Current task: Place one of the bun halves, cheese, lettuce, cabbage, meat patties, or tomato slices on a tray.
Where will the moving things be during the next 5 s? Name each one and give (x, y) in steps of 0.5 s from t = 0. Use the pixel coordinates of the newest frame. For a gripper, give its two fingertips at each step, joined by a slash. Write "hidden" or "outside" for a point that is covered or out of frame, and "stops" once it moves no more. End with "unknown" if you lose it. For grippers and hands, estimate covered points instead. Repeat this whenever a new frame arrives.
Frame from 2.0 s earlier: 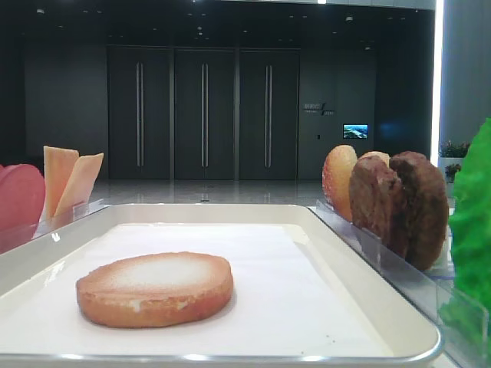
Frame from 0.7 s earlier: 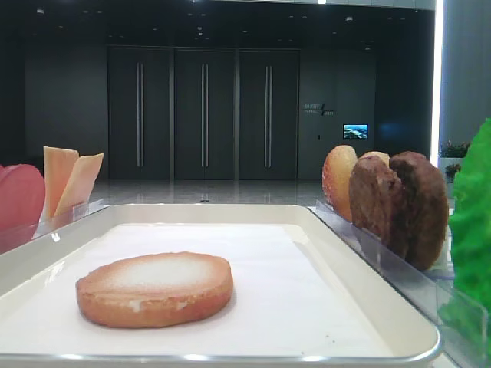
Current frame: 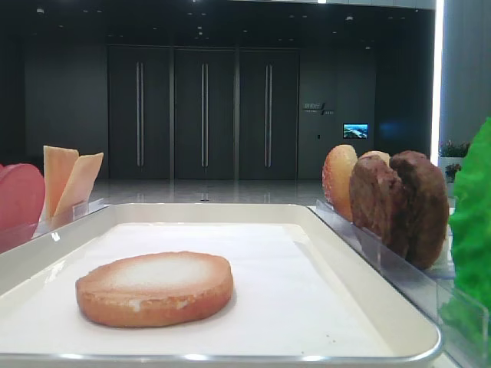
green lettuce leaf: (485, 221) (485, 221) (485, 221) (485, 221) (485, 221) (485, 221) (486, 215) (478, 203) (480, 166) (471, 115) (278, 66)

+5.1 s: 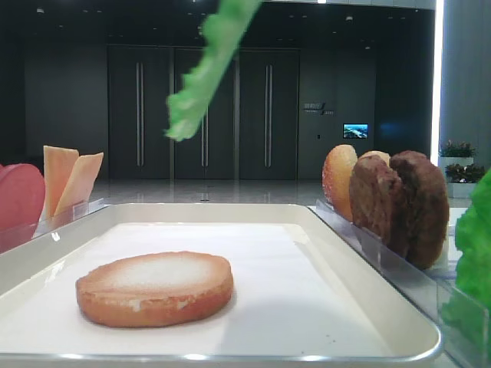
green lettuce leaf: (215, 55) (146, 70) (77, 84) (78, 192) (117, 203) (135, 209) (142, 223) (137, 236) (134, 244) (143, 250) (148, 259)
toasted bun half: (154, 289) (154, 289) (154, 289) (154, 289) (154, 289) (154, 289) (148, 289) (135, 290) (124, 293) stops
robot's right gripper: outside outside (149, 30)/(152, 35) (147, 133)/(150, 137) (171, 148)/(174, 152) (183, 156)/(185, 159) (193, 168)/(195, 171) (182, 187)/(184, 190) (193, 197)/(195, 199) (182, 189)/(210, 216) (179, 145)/(238, 177)

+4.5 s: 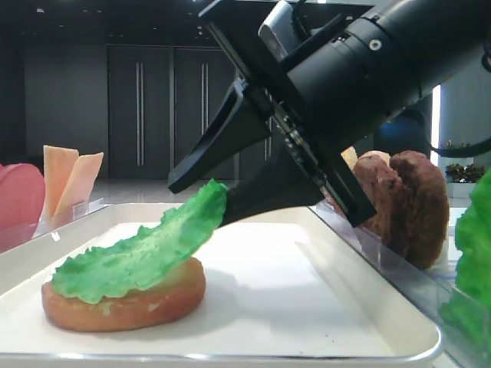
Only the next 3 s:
green lettuce leaf: (143, 249) (148, 258) (153, 268) stops
robot's right gripper: (183, 189)/(209, 214) (180, 150)/(238, 182) (224, 93)/(275, 123) outside stops

